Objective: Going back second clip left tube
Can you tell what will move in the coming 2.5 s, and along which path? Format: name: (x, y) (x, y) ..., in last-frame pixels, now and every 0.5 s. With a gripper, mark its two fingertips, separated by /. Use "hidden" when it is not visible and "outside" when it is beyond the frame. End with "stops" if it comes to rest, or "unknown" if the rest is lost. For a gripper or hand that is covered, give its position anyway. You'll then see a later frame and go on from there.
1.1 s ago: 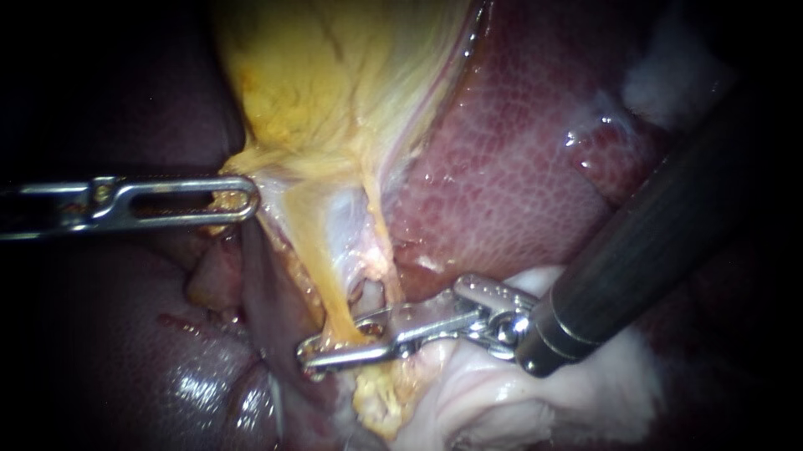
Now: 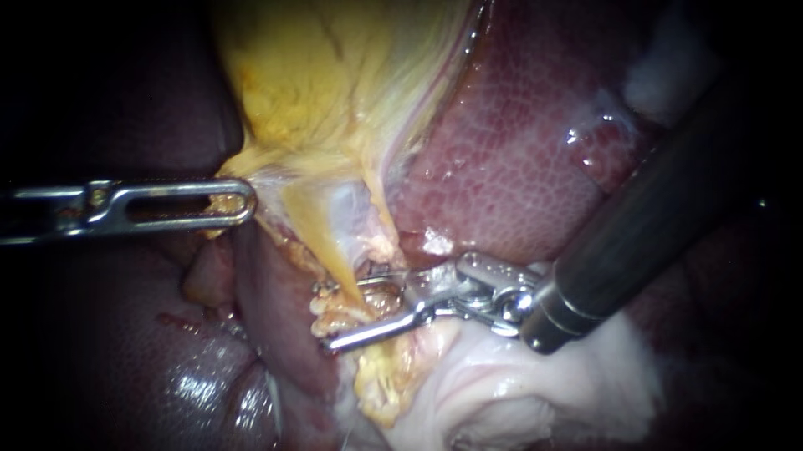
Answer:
yellow gallbladder with tubes: (348, 113) (351, 114) (354, 116) (358, 118) (378, 119) (390, 120)
white surgical clip: (350, 314) (352, 321) (354, 327) (356, 333) (373, 336) (383, 338)
left gripper: (256, 199)/(252, 205) (262, 203)/(258, 210) (268, 208)/(265, 214) (275, 212)/(271, 218) (338, 223)/(334, 229) (375, 229)/(371, 236)
right gripper: (316, 289)/(329, 346) (371, 266)/(384, 329) (425, 242)/(438, 312) (479, 218)/(493, 294) stops

